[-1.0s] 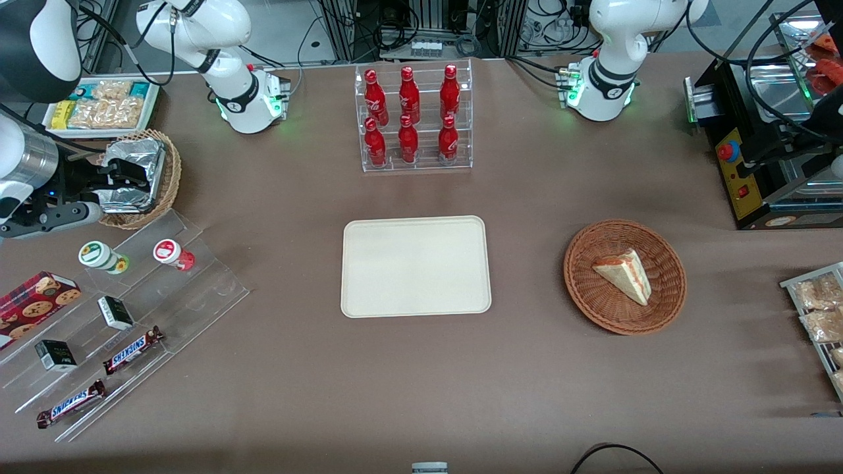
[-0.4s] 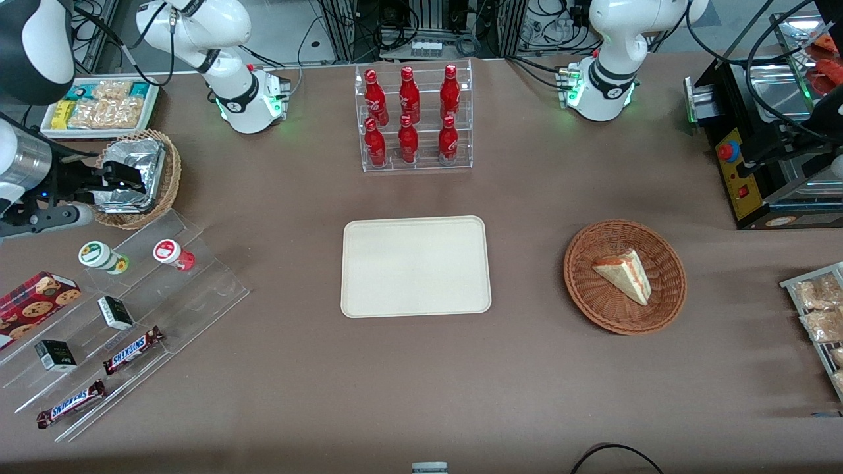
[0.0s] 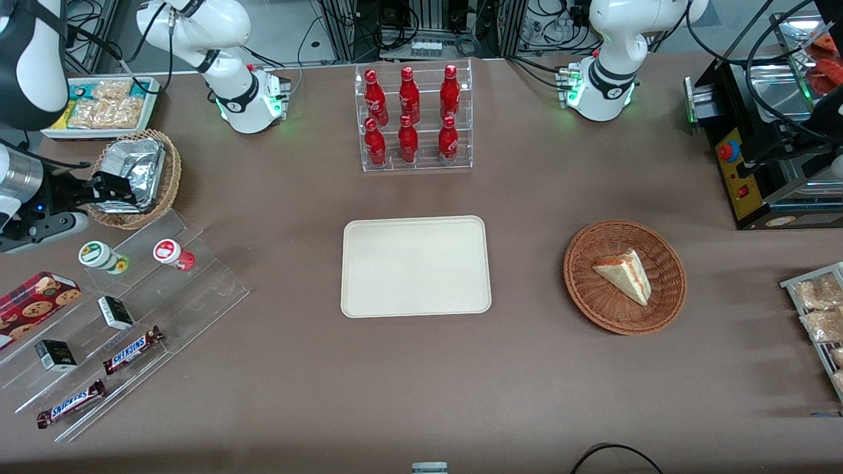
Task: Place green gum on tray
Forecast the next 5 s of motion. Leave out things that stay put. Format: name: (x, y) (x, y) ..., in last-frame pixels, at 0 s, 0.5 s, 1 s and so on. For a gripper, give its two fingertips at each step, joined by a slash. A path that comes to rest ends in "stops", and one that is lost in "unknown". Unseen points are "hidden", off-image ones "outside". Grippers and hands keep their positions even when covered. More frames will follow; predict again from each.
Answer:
green gum canister: (103, 257) (103, 257) (103, 257) (103, 257) (103, 257) (104, 258) (116, 251) (168, 248) (275, 239) (353, 242) hidden
gripper: (89, 216)/(133, 201) (67, 239)/(109, 215) (55, 251)/(95, 224) (63, 265)/(101, 238) (74, 273)/(109, 247) (88, 269)/(113, 250) (99, 258)/(119, 242) (154, 253)/(176, 240) (260, 232)/(284, 226) (351, 240)/(374, 240) (386, 248)/(408, 250)

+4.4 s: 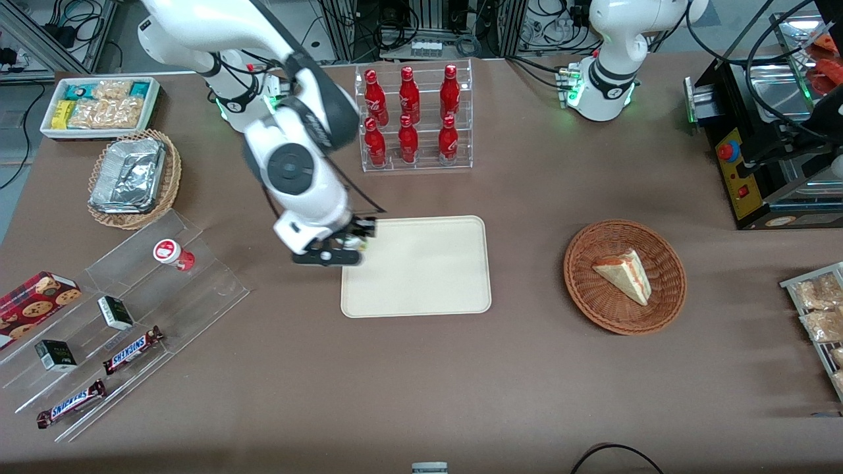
green gum canister: (353, 242) hidden hidden hidden hidden hidden hidden hidden (410, 257) stops
gripper: (341, 237)/(364, 237) (384, 248)/(406, 249) (392, 253)/(412, 254) (398, 255)/(418, 257) (399, 257)/(419, 258) (393, 257)/(427, 258) (394, 258)/(428, 258) (386, 254)/(422, 253) (361, 239)/(400, 237) (315, 230)/(358, 226) (275, 231)/(320, 227)

